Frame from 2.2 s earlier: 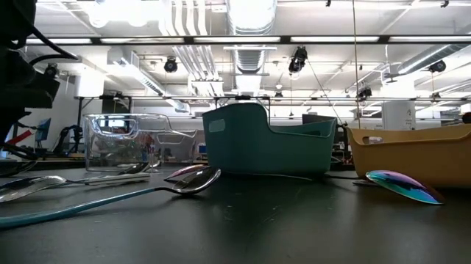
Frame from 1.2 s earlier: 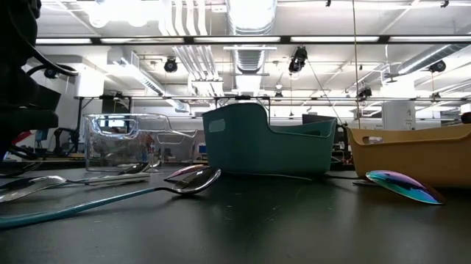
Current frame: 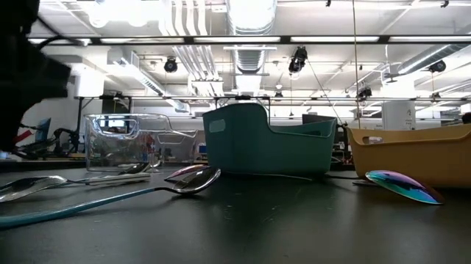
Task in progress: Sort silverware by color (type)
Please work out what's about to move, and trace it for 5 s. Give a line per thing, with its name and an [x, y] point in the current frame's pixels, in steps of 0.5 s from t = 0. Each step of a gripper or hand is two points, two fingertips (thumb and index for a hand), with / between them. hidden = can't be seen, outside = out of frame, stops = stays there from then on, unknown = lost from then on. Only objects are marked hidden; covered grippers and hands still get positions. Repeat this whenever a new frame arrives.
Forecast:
teal-handled spoon: [18, 149] [108, 69] [160, 30] [170, 31] [172, 33] [172, 34] [177, 36] [212, 48] [247, 32] [228, 18] [225, 23]
left gripper: [10, 150]/[6, 150] [116, 65]/[113, 62] [175, 20]/[171, 16] [183, 21]/[180, 17] [185, 24]/[182, 20] [185, 25]/[182, 20] [187, 26]/[184, 21] [177, 21]/[181, 13] [162, 0]/[156, 0] [210, 3]/[201, 0] [239, 10]/[231, 0]
right gripper: outside outside outside [235, 0]/[243, 0] [219, 1]/[225, 0] [190, 3]/[196, 0] [185, 10]/[188, 5] [211, 24]/[216, 24] [245, 16]/[250, 16] outside outside

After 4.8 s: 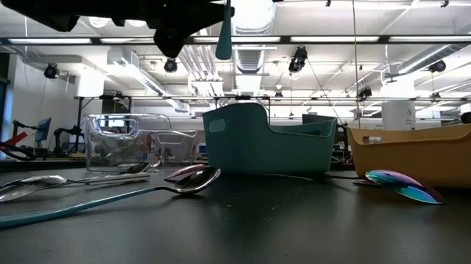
teal-handled spoon: [227, 18] [222, 30] [222, 28] [225, 21] [232, 18] [308, 32] [412, 69] [418, 96] [419, 114] [417, 129] [412, 135]
left gripper: [235, 11]/[226, 0] [244, 7]/[239, 0] [241, 1]/[235, 0] [227, 0]/[222, 0] [223, 0]/[217, 0] outside outside outside outside outside outside
right gripper: outside outside outside outside outside [283, 18]/[288, 15] [368, 76]/[372, 72] [390, 106]/[394, 102] [390, 121]/[394, 117] [391, 135]/[394, 131] [388, 139]/[393, 135]
human hand: outside outside [35, 136]/[32, 150] [80, 137]/[85, 147] [128, 141]/[132, 151] [118, 141]/[124, 151] [60, 139]/[63, 150] [23, 140]/[25, 150] [21, 142]/[22, 151] [26, 140]/[32, 148] [57, 142]/[62, 150]

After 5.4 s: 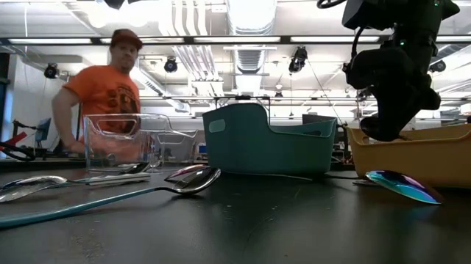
left gripper: outside [162, 15]/[158, 0] [157, 15]/[152, 0] [154, 25]/[151, 0] [137, 53]/[139, 18] [118, 82]/[121, 57] [118, 81]/[112, 47] [127, 47]/[117, 18] [137, 14]/[129, 5] [141, 3]/[135, 0] [141, 3]/[135, 0]
right gripper: [386, 141]/[391, 136] [361, 120]/[360, 114] [321, 89]/[321, 82] [275, 31]/[280, 27] [262, 1]/[268, 0] [269, 6]/[273, 1] [271, 15]/[272, 5] [257, 38]/[255, 27] [246, 81]/[242, 73] [243, 136]/[238, 130] [222, 157]/[219, 153]
human hand: [85, 144]/[89, 153] [115, 144]/[119, 154] [154, 148]/[157, 157] [191, 147]/[191, 156] [234, 101]/[231, 99] outside outside outside outside outside outside

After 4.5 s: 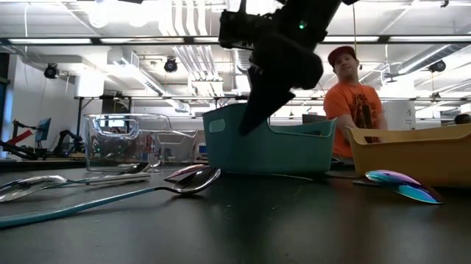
iridescent purple spoon: [228, 174] [228, 174] [228, 174] [228, 174] [228, 174] [230, 173] [226, 106] [256, 28] hidden hidden hidden
right gripper: [243, 136]/[238, 130] [222, 157]/[219, 153] [221, 161]/[216, 156] [220, 166]/[216, 161] [220, 181]/[219, 177] [220, 179]/[219, 176] [215, 110]/[212, 106] outside outside outside outside

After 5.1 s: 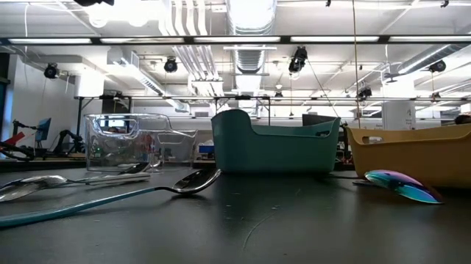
iridescent purple spoon: hidden [224, 6] [214, 7] [226, 15] [235, 33] [238, 62] [243, 85] [251, 100] [253, 113] [253, 123] [254, 126]
left gripper: outside outside outside outside [199, 12]/[196, 9] [194, 25]/[191, 23] [192, 31]/[188, 29] [192, 28]/[189, 26] [192, 35]/[189, 32] [194, 40]/[191, 37] [193, 42]/[190, 39]
right gripper: outside outside outside outside [224, 7]/[233, 8] [237, 37]/[244, 39] [248, 62]/[254, 65] [255, 79]/[261, 81] [254, 94]/[260, 96] [253, 105]/[259, 107] [252, 108]/[259, 110]

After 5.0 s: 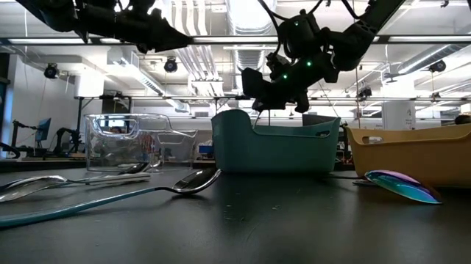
iridescent purple spoon: [254, 126] [255, 126] [258, 128] [258, 128] [259, 130] [261, 130] [266, 128] [272, 131] hidden hidden hidden
left gripper: [193, 42]/[190, 39] [192, 45]/[189, 43] [192, 45]/[189, 43] [192, 45]/[189, 43] [192, 45]/[189, 43] [192, 45]/[189, 43] [192, 45]/[189, 43] [192, 45]/[189, 43] [192, 45]/[189, 43] [193, 42]/[191, 36] [187, 22]/[174, 7]
right gripper: [252, 108]/[259, 110] [252, 108]/[259, 110] [252, 108]/[261, 111] [252, 109]/[261, 111] [255, 114]/[262, 115] [254, 113]/[265, 116] [257, 109]/[272, 113] [266, 109]/[281, 109] [269, 103]/[280, 102] [250, 81]/[260, 82] [239, 57]/[247, 58]

